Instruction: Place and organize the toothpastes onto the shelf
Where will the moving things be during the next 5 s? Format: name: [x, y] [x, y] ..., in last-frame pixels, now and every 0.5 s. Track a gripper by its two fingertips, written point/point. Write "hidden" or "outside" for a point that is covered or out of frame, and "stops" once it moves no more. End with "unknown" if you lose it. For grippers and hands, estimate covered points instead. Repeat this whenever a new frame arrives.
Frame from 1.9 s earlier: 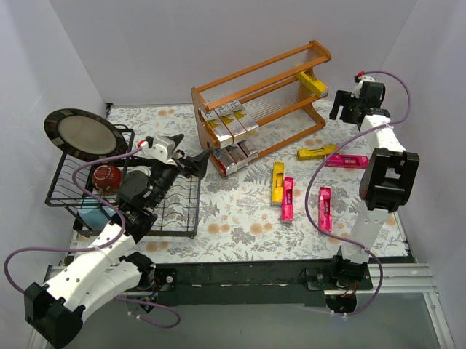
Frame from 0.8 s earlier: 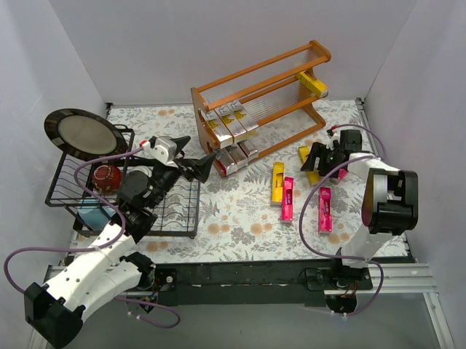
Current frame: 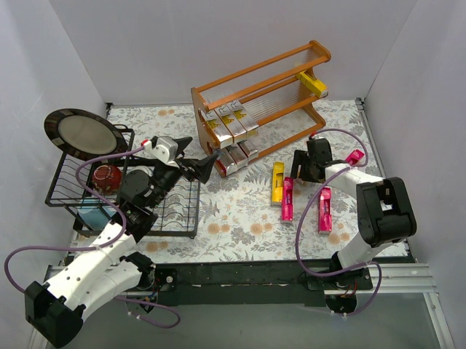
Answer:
yellow toothpaste box: hidden hidden hidden [306, 128] [294, 106] [289, 89] [292, 90] [299, 89] [303, 88] stops
robot's right gripper: [294, 174]/[313, 177] [300, 177]/[315, 181] [304, 178]/[312, 179] [304, 145]/[313, 144] [293, 120]/[301, 118] [290, 102]/[298, 99] [293, 101]/[305, 97] [304, 98]/[316, 93] [305, 97]/[318, 92] [305, 94]/[319, 89] [305, 91]/[320, 84]

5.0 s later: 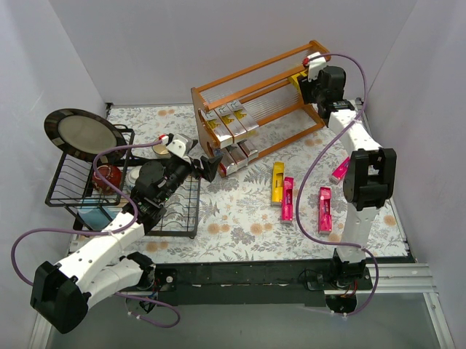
robot's left gripper: [197, 141]/[222, 155] [198, 141]/[222, 155] [197, 141]/[222, 154] [197, 141]/[221, 154] [195, 140]/[220, 153] [187, 136]/[213, 151] stops
robot's right gripper: [305, 91]/[320, 85] [304, 97]/[318, 91] [305, 96]/[319, 89] [307, 90]/[320, 85] [304, 94]/[318, 89] [285, 118]/[303, 112] [258, 211]/[272, 206] [269, 224]/[287, 221] [277, 208]/[296, 207] [267, 206]/[285, 205] [271, 202]/[289, 202]

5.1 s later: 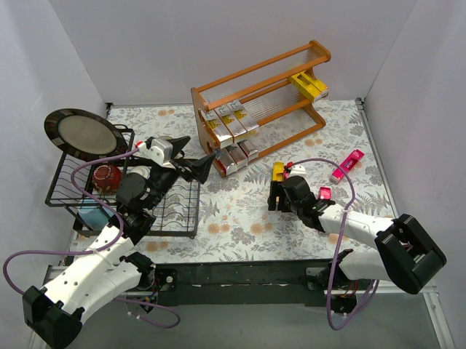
yellow toothpaste box: [277, 182] [277, 182] [277, 185] [285, 151] [292, 117] [293, 97] [287, 97] [291, 94] [294, 92] stops
robot's right gripper: [269, 200]/[287, 199] [269, 200]/[284, 198] [275, 201]/[284, 200] [276, 183]/[286, 180] [292, 142]/[302, 140] [292, 109]/[301, 107] [288, 107]/[299, 104] [294, 103]/[305, 99] [298, 102]/[311, 97] [299, 100]/[312, 95] [296, 97]/[309, 92]

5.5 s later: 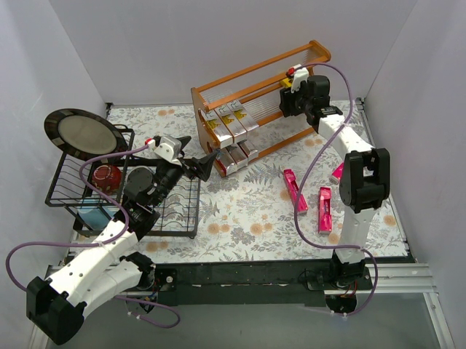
pink toothpaste box: [295, 192] [295, 192] [295, 192] [295, 192] [295, 192] [293, 191] [292, 185] [287, 162] [272, 113] [250, 68] [246, 71]
robot's right gripper: [280, 106]/[292, 101] [285, 105]/[298, 101] [284, 115]/[300, 109] [290, 176]/[308, 173] [292, 204]/[311, 204] [286, 214]/[303, 212] [291, 210]/[301, 209] [289, 195]/[298, 194] [279, 134]/[289, 130] [256, 88]/[265, 84] [253, 87]/[264, 82]

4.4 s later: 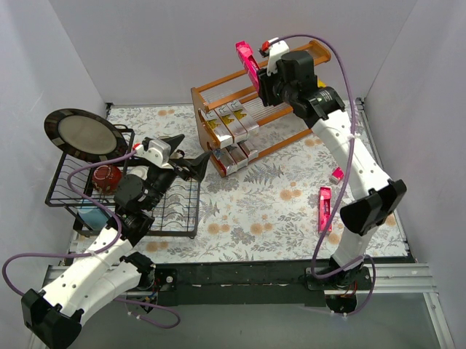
pink toothpaste box: [251, 68] [246, 70] stops
pink toothpaste box: [325, 210] [325, 210] [325, 210] [325, 210] [325, 210] [325, 210] [325, 210] [325, 210] [315, 203] [288, 193] [282, 192]
robot's right gripper: [260, 93]/[269, 89] [254, 90]/[264, 85] [253, 84]/[264, 79] [251, 81]/[259, 77] [247, 88]/[265, 80] [282, 133]/[308, 127] [309, 198]/[334, 203] [314, 212]/[334, 220] [310, 209]/[320, 211] [277, 199]/[290, 197] [278, 209]/[295, 205]

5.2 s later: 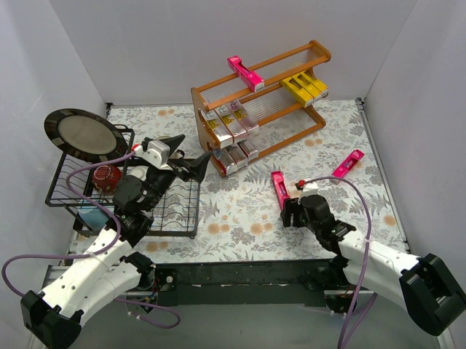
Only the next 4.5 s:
pink toothpaste box: [281, 193] [281, 193] [281, 193] [287, 167] [297, 122] [289, 82] [271, 55] [265, 61] [265, 64] [265, 65]
robot's right gripper: [281, 213]/[298, 209] [278, 213]/[294, 208] [283, 212]/[292, 209] [285, 198]/[294, 196] [297, 147]/[307, 145] [294, 94]/[304, 91] [276, 75]/[284, 71] [272, 79]/[281, 76] [269, 77]/[281, 73] [270, 76]/[278, 72]

